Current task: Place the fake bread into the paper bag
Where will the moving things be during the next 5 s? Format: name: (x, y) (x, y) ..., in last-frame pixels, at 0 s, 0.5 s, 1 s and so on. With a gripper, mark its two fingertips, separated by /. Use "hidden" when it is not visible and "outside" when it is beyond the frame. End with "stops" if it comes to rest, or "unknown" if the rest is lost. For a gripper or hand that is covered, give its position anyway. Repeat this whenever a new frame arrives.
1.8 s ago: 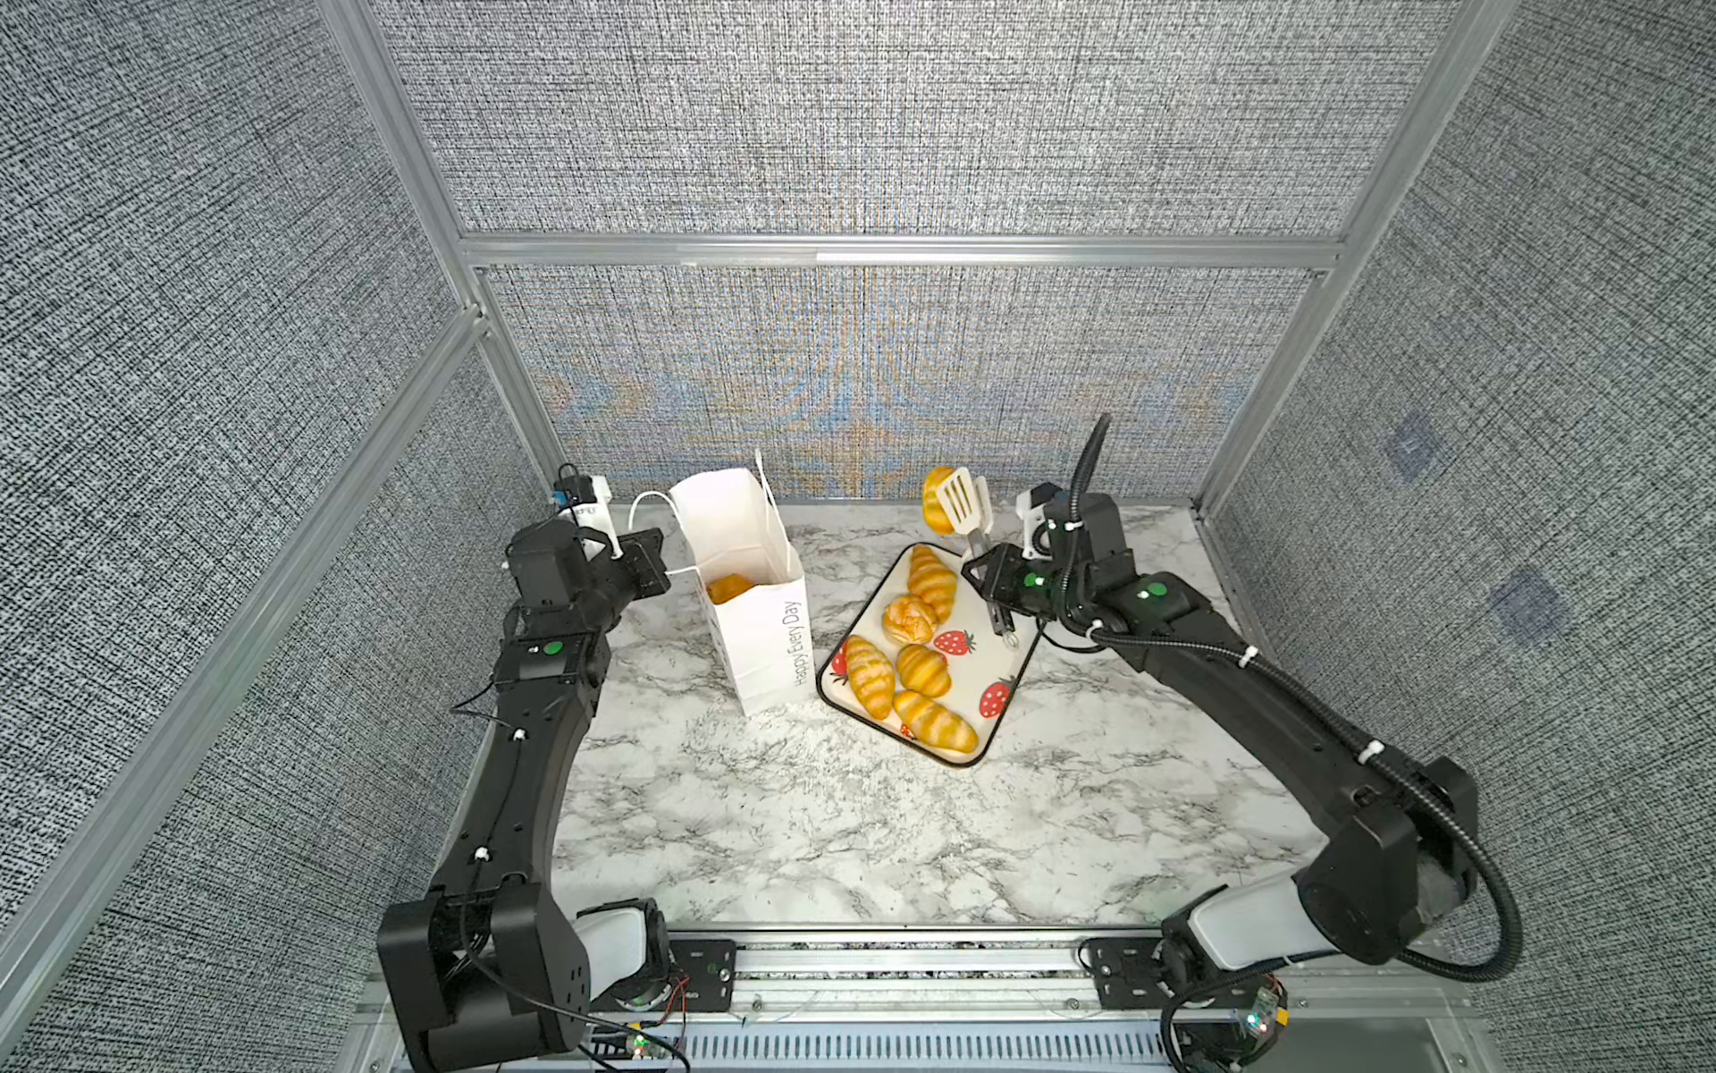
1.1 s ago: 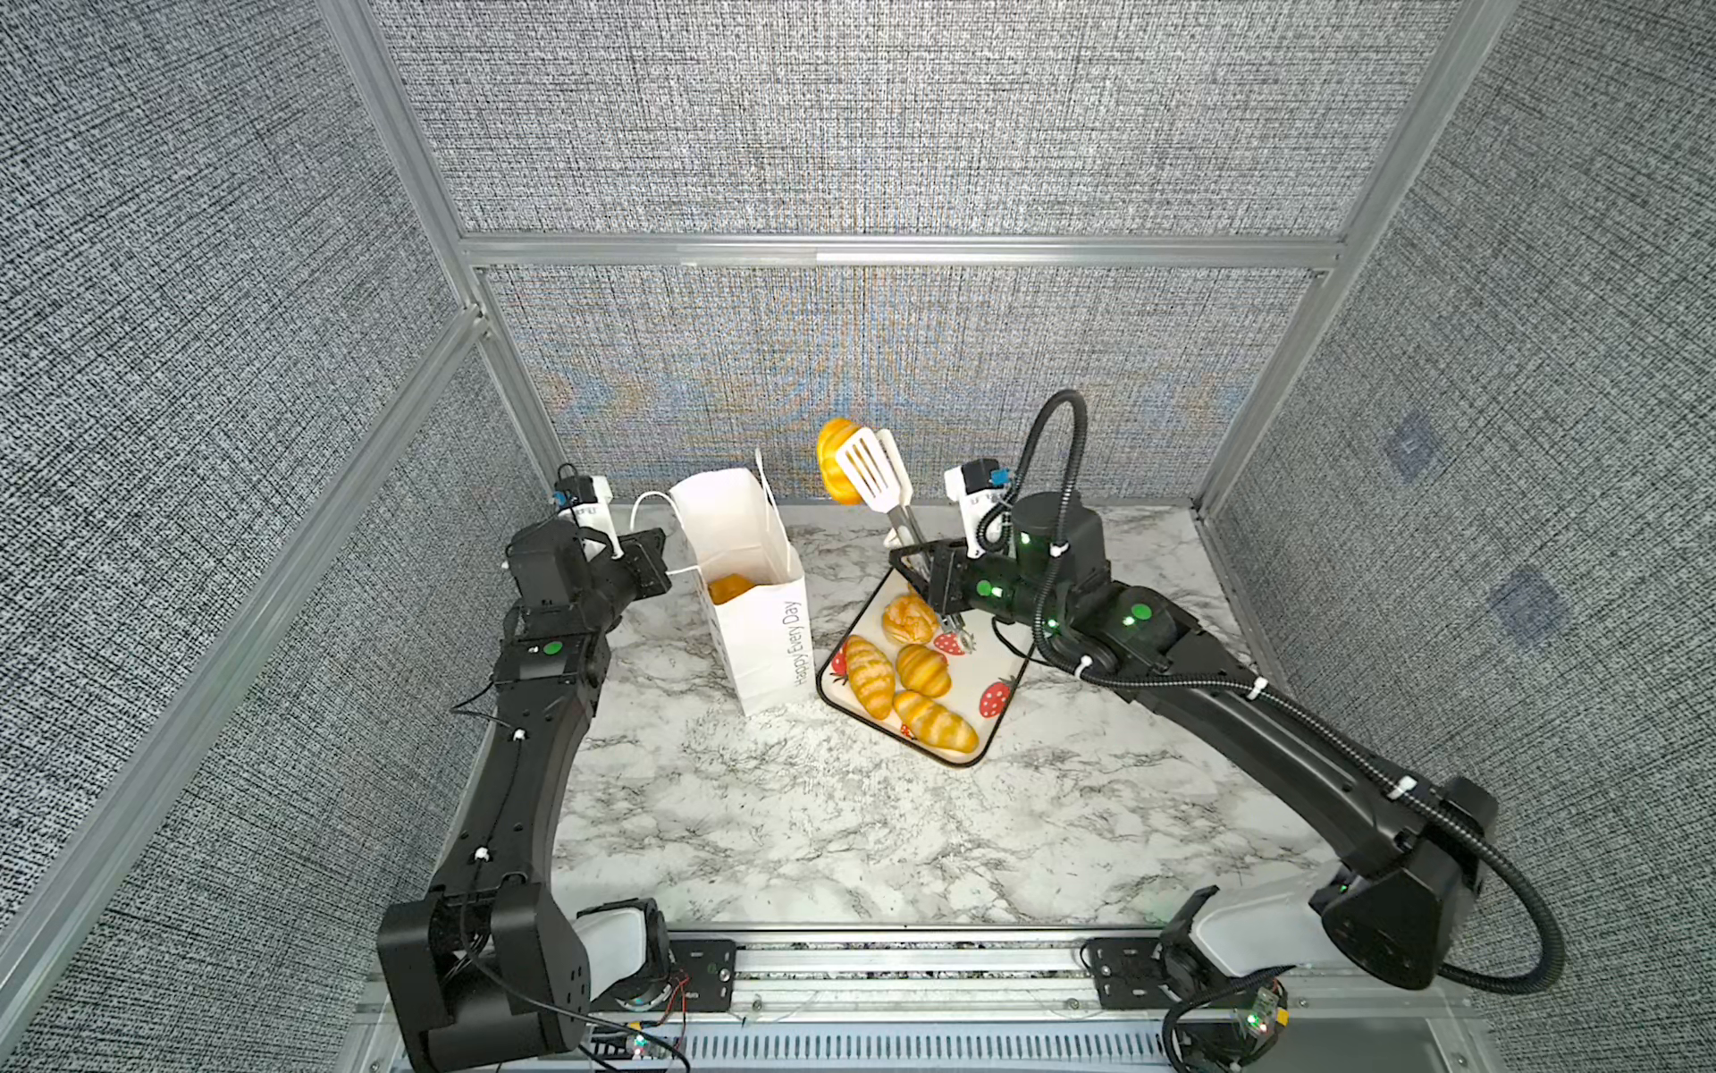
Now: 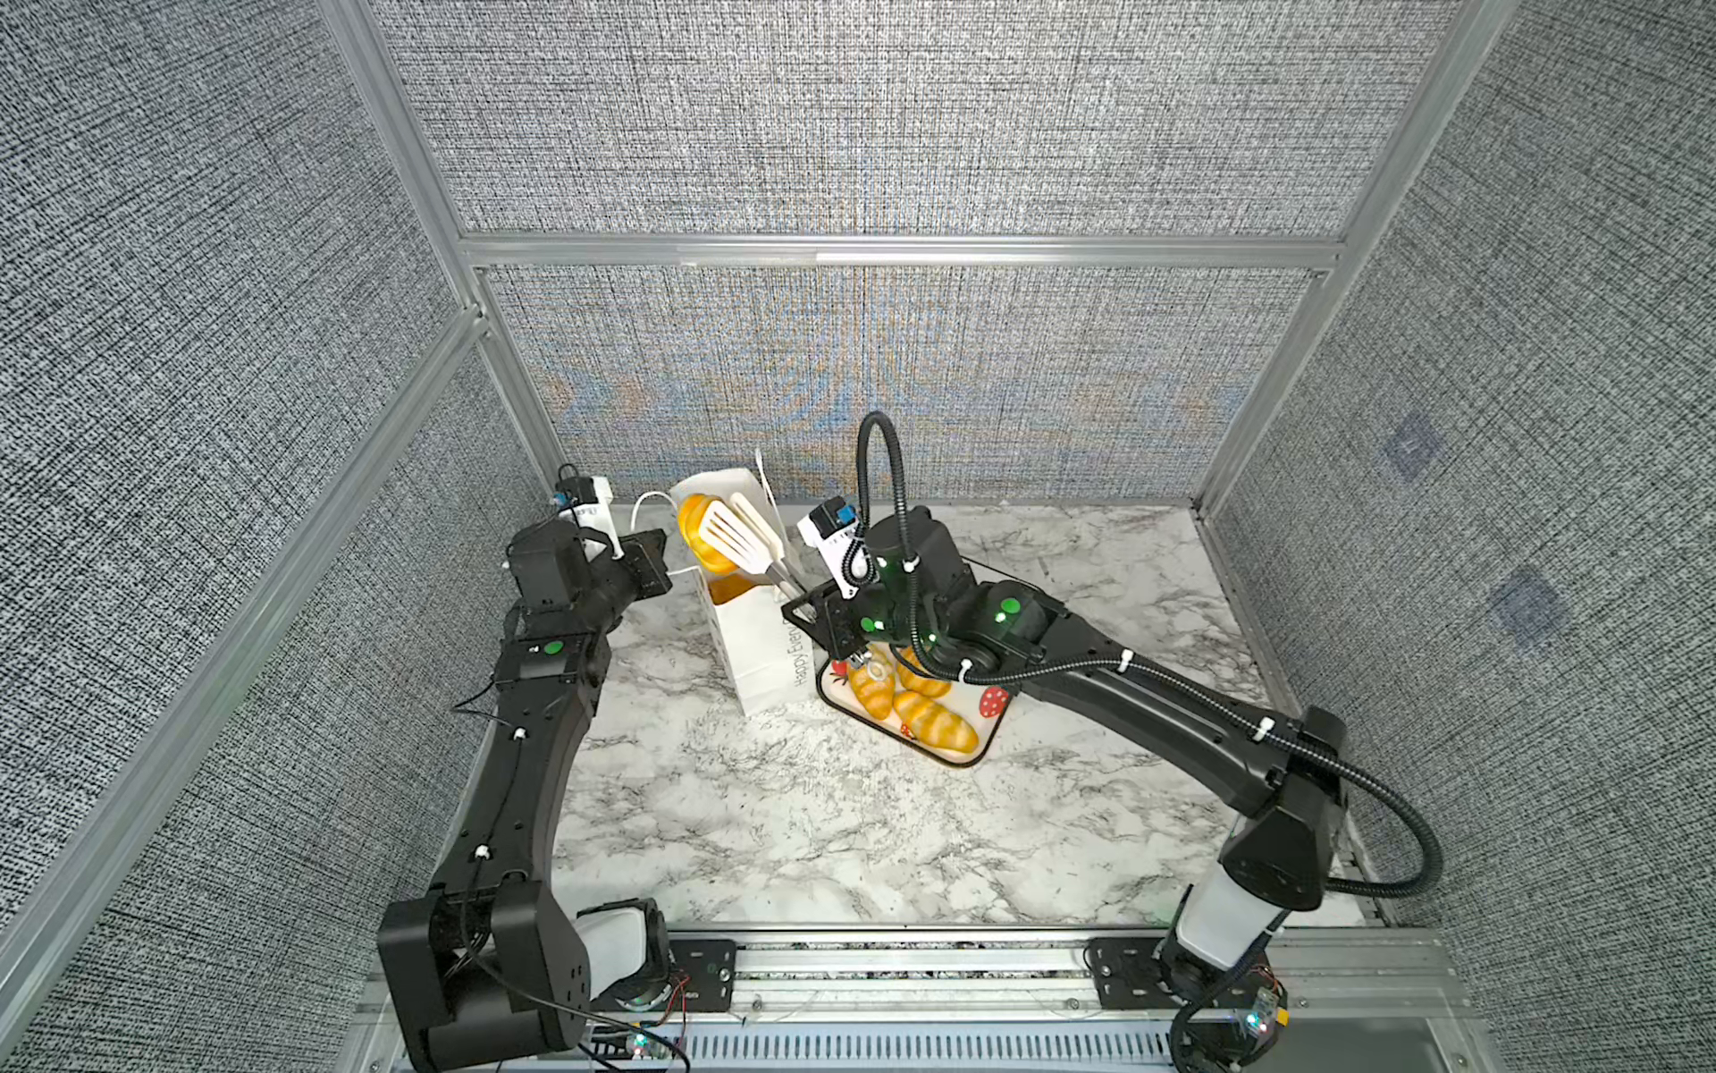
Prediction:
round striped bread roll: (711, 534) (724, 547) (743, 549) (751, 547) (751, 547) hidden hidden hidden hidden hidden hidden
right gripper: (708, 510)/(735, 496) (721, 523)/(748, 510) (735, 529)/(766, 514) (734, 530)/(778, 509) (732, 526)/(781, 505) (734, 516)/(784, 494) (759, 485)/(806, 461) (811, 471)/(863, 457) (886, 456)/(939, 454) (933, 490)/(982, 501) (932, 521)/(983, 537)

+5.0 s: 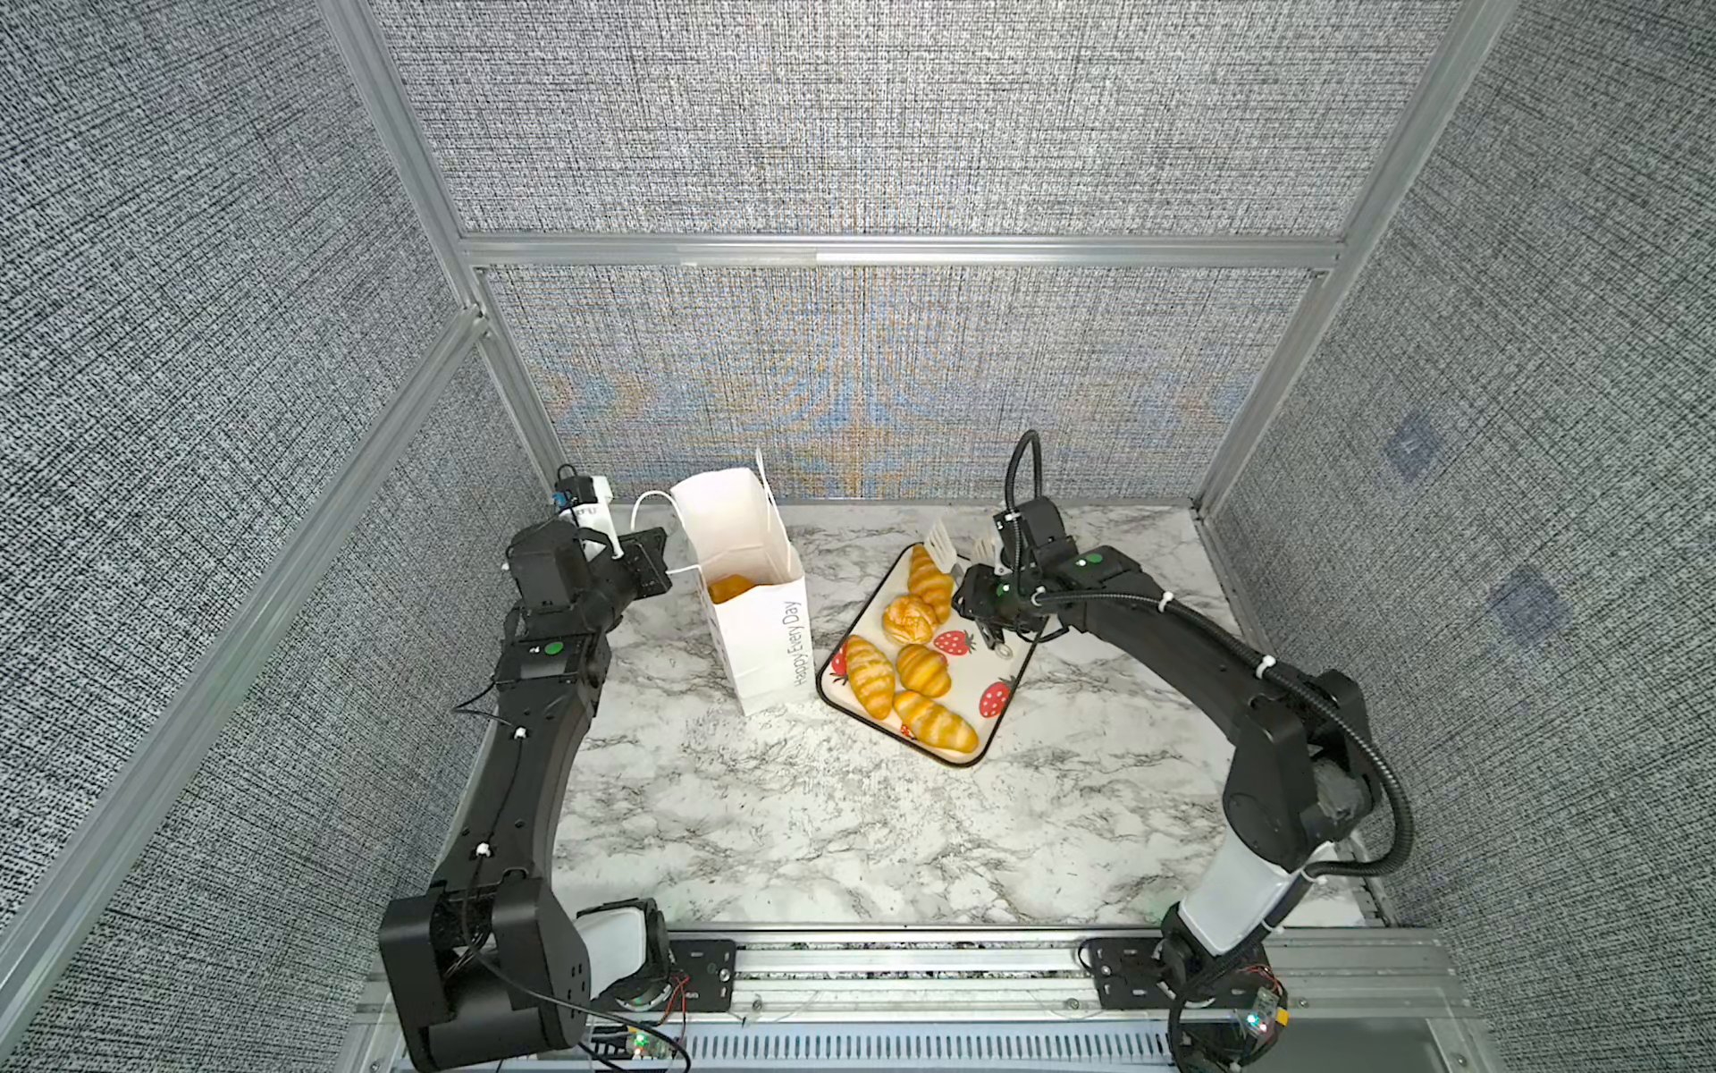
long croissant: (930, 582) (930, 582) (931, 582) (932, 580) (934, 580) (928, 582) (938, 572) (946, 539) (914, 502) (880, 465) (825, 452)
right gripper: (933, 520)/(984, 536) (926, 537)/(975, 551) (919, 551)/(967, 563) (914, 554)/(960, 563) (915, 556)/(952, 560) (917, 560)/(939, 558) (930, 553)/(948, 548) (948, 515)/(972, 515) (919, 479)/(946, 477) (887, 443)/(918, 439) (833, 430)/(866, 424)

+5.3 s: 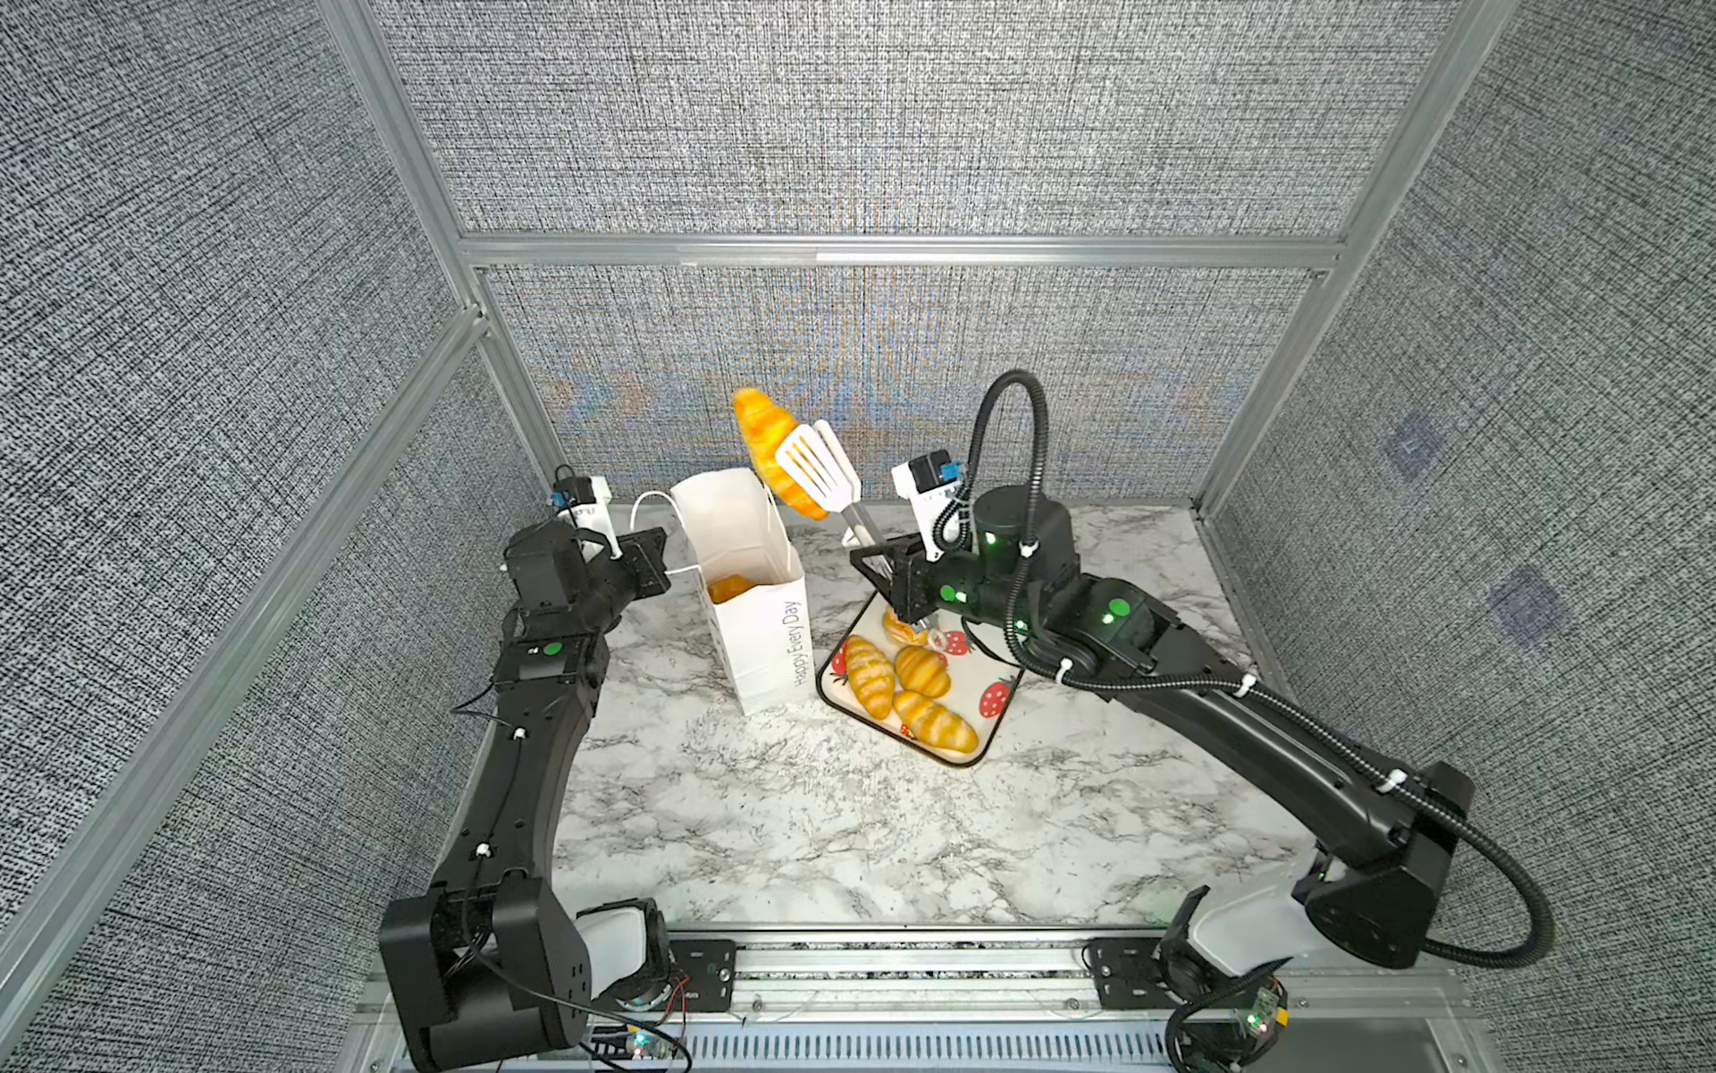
long croissant: (780, 453) (716, 479) (692, 510) (712, 514) (729, 522) (738, 528) (732, 564) (734, 585) stops
right gripper: (788, 432)/(820, 424) (722, 458)/(754, 445) (697, 483)/(727, 472) (715, 491)/(743, 478) (730, 501)/(757, 487) (735, 506)/(770, 493) (731, 507)/(778, 490) (728, 500)/(780, 481) (728, 477)/(784, 460) (765, 451)/(821, 436) (843, 435)/(899, 430)

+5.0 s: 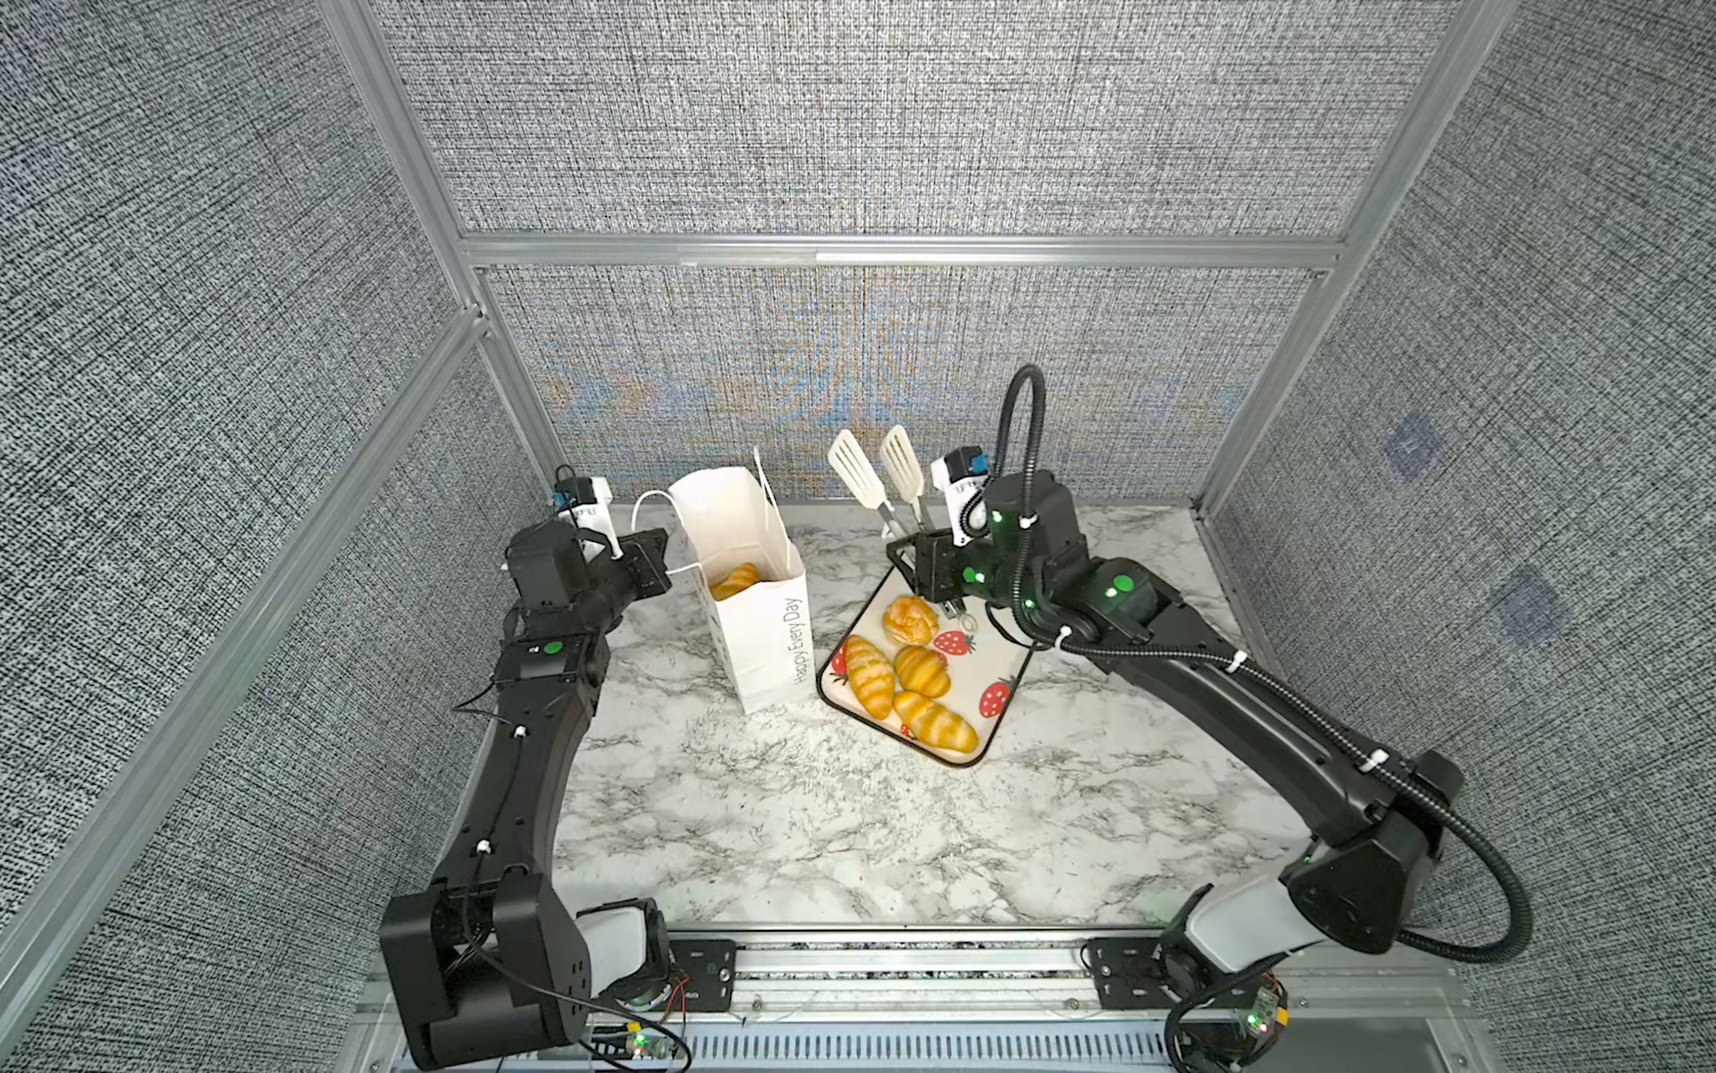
right gripper: (839, 432)/(896, 427) (896, 475)/(947, 477) (892, 525)/(947, 526) (888, 556)/(944, 553) (885, 577)/(940, 570) (882, 598)/(936, 587) (876, 608)/(932, 595) (873, 612)/(930, 597) (874, 609)/(929, 594) (882, 603)/(926, 590) (889, 597)/(923, 586)

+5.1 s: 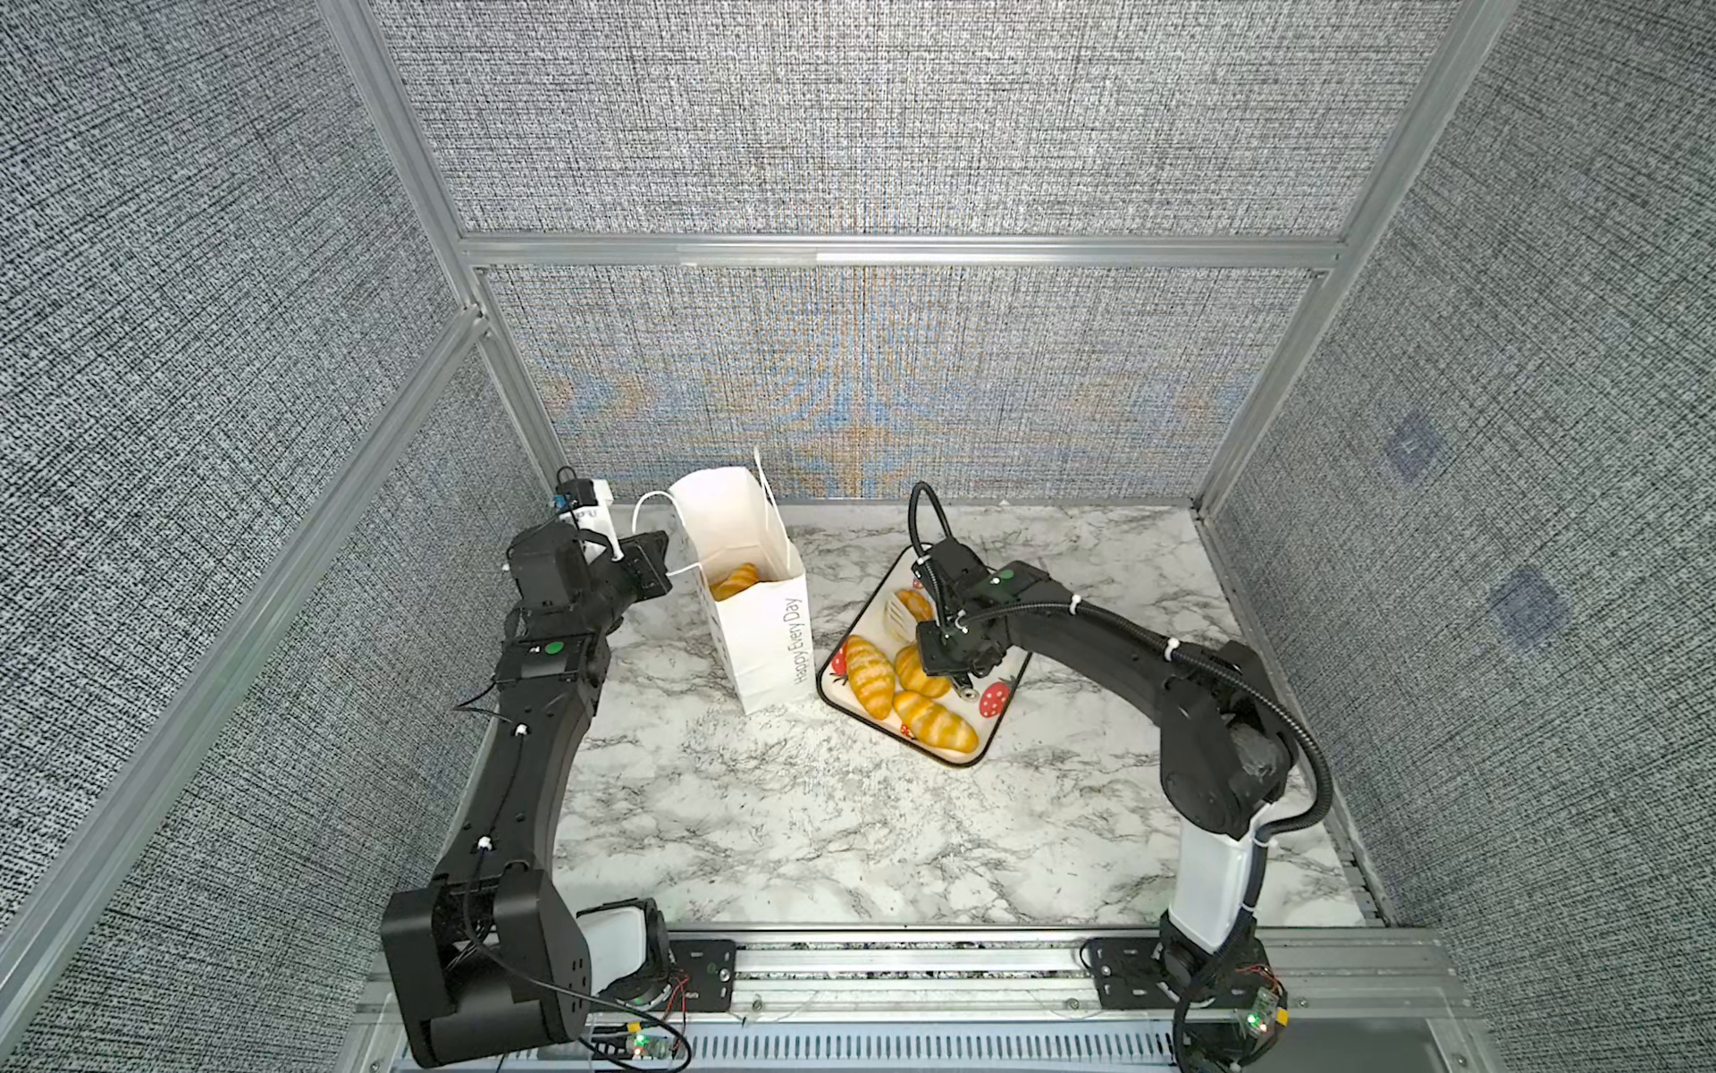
knotted round bun: (912, 609) (924, 582) (921, 545) (896, 511) (850, 491) (785, 489) (736, 512) (722, 528) (740, 536) (748, 536) (756, 534)
right gripper: (890, 596)/(922, 585) (902, 567)/(940, 561) (903, 527)/(947, 524) (880, 496)/(928, 488) (837, 483)/(885, 467) (769, 487)/(818, 462) (717, 510)/(764, 479) (701, 526)/(749, 496) (721, 528)/(767, 504) (729, 528)/(778, 507) (721, 528)/(786, 502)

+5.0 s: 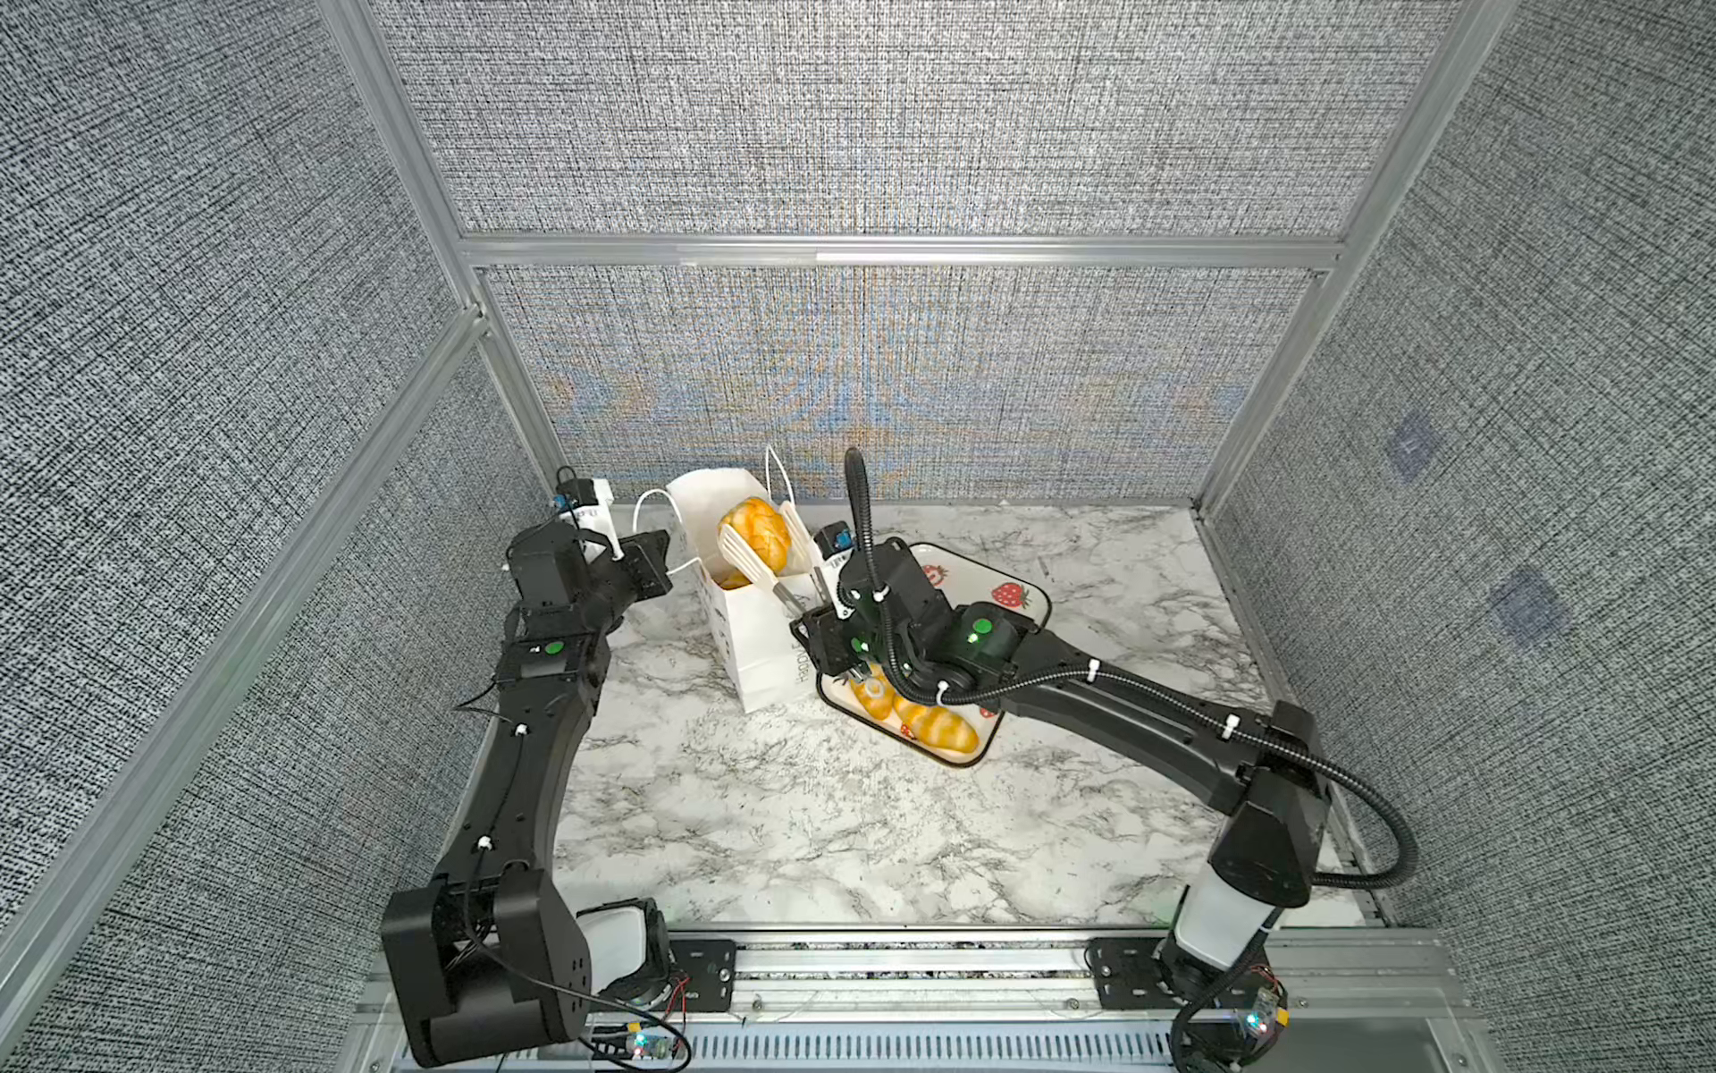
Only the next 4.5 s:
right gripper: (721, 528)/(786, 502) (721, 527)/(789, 500) (728, 514)/(799, 484) (753, 495)/(826, 465) (801, 490)/(876, 466) (850, 518)/(922, 496) (877, 561)/(947, 545) (894, 599)/(960, 589) (899, 632)/(960, 627) (895, 647)/(954, 643)

